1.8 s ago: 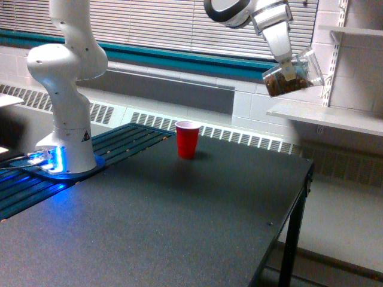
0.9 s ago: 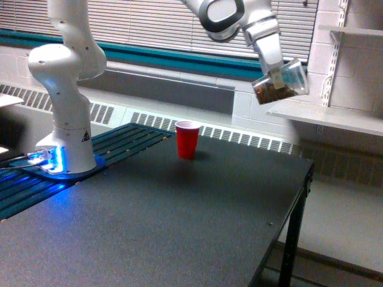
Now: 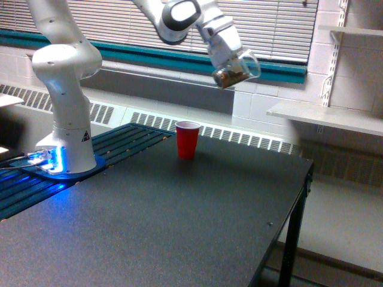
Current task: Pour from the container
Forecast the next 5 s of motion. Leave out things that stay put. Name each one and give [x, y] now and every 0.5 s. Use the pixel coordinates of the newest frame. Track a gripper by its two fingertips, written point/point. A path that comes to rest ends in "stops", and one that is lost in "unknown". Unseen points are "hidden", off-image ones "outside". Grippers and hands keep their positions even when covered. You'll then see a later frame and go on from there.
clear plastic cup: [237, 70] [208, 73] [189, 86] [183, 92] [178, 96] [173, 101] [168, 106] [167, 111] [167, 114] [170, 110] [170, 110]
brown almonds: [230, 78] [202, 82] [183, 94] [177, 99] [172, 104] [167, 107] [163, 112] [163, 118] [162, 121] [165, 117] [165, 117]
gripper: [237, 74]/[236, 74] [209, 76]/[208, 77] [190, 90]/[189, 90] [185, 95]/[185, 95] [179, 100]/[179, 100] [174, 103]/[174, 103] [169, 108]/[169, 108] [169, 115]/[168, 114] [168, 117]/[167, 117] [170, 115]/[169, 115] [171, 111]/[170, 111]

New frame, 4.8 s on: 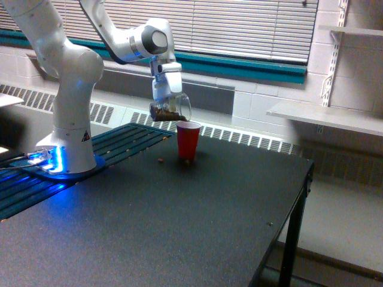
clear plastic cup: [171, 108] [168, 112] [165, 115] [166, 112] [168, 108] [170, 105] [173, 108] [178, 109] stops
brown almonds: [166, 115] [164, 119] [163, 122] [163, 119] [164, 115] [166, 112] [171, 115] [175, 117] [179, 120] [182, 124] [185, 130]
gripper: [172, 112]/[171, 112] [167, 115]/[166, 116] [166, 119]/[165, 119] [168, 116]/[167, 116] [169, 111]/[168, 111] [172, 108]/[171, 108] [175, 111]/[173, 112] [179, 111]/[178, 112] [181, 113]/[179, 114] stops

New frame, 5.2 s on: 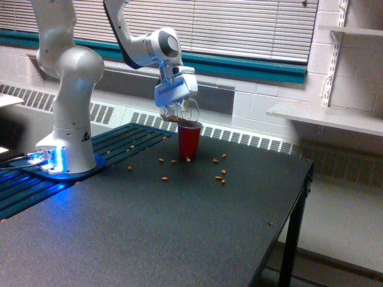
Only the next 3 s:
clear plastic cup: [180, 111] [179, 111] [181, 110] [185, 110] [185, 110] [184, 109] [183, 101]
brown almonds: [186, 134] [188, 140] [189, 143] stops
gripper: [181, 113]/[180, 114] [181, 113]/[179, 113] [182, 113]/[181, 113] [185, 112]/[184, 112] [188, 115]/[186, 115] [183, 112]/[182, 112] [183, 105]/[182, 105]

